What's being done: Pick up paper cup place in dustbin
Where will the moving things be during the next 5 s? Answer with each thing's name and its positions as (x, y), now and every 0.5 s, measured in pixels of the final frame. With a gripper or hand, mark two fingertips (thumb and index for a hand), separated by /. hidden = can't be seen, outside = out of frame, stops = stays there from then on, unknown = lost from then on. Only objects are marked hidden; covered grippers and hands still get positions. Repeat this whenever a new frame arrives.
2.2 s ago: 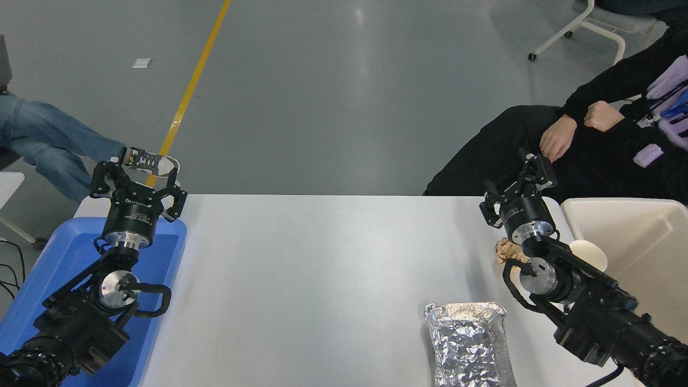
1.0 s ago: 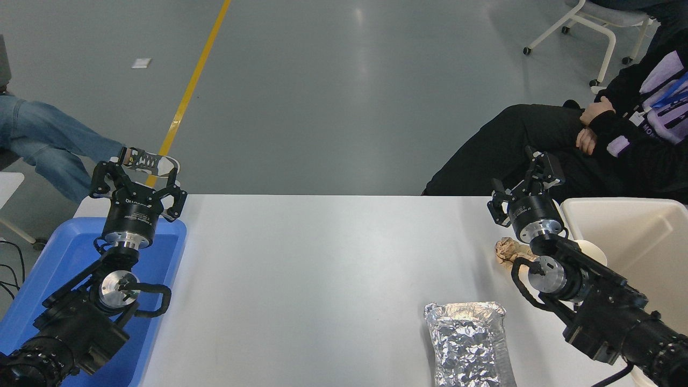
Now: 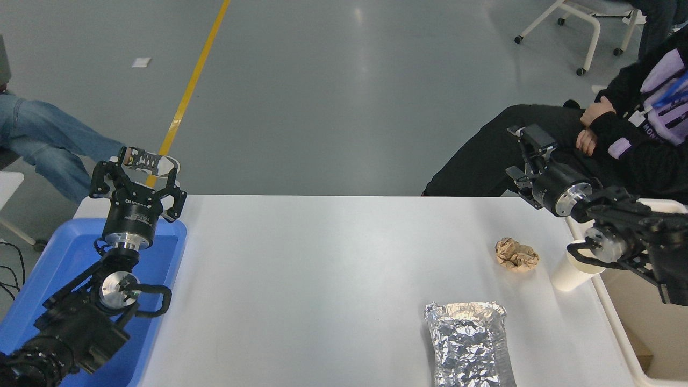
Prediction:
robot's right gripper: (509, 131)/(508, 167) (506, 181)/(532, 208) (505, 203)/(547, 222) (568, 184)/(634, 189) (587, 150)/(658, 155) (596, 154)/(667, 165) (609, 194)/(677, 211) (616, 231)/(673, 250) (602, 254)/(652, 276) (597, 263)/(623, 276) (603, 269)/(603, 269)

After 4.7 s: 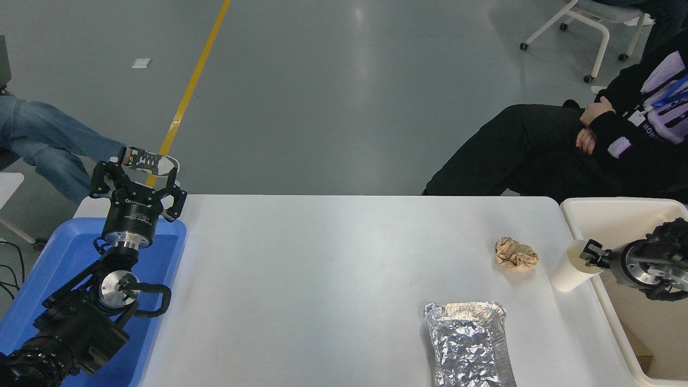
white paper cup: (578, 266) (576, 266) (578, 262) (578, 233) (588, 172) (611, 136) (660, 159) (676, 206) (678, 244) (678, 265) (659, 298)
left hand: (590, 110)/(584, 123) (592, 107)/(586, 122) (591, 89)/(578, 101) (601, 80)/(588, 88) (595, 95)/(587, 106) (582, 103)/(576, 117) (575, 92)/(568, 108) (521, 106)/(507, 119) (503, 115)/(487, 132) stops
right hand: (583, 131)/(577, 145) (585, 129)/(580, 144) (604, 100)/(576, 113) (622, 78)/(591, 88) outside outside (561, 94)/(544, 87) (510, 105)/(496, 106) (498, 117)/(483, 117) (501, 119)/(485, 118) (503, 120)/(487, 119)
robot's right gripper: (601, 268)/(611, 274) (601, 271)/(601, 271) (604, 267)/(604, 267) (605, 238)/(605, 238) (620, 169)/(620, 169) (644, 130)/(644, 130) outside outside outside outside outside

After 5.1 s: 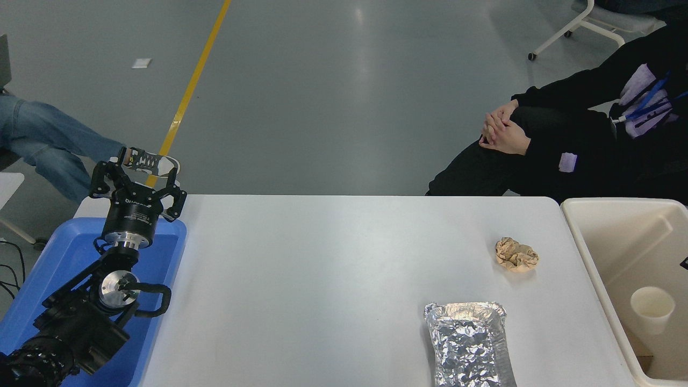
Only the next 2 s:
robot's right gripper: outside outside (641, 207)/outside (569, 181)/(626, 198) (538, 141)/(599, 153)

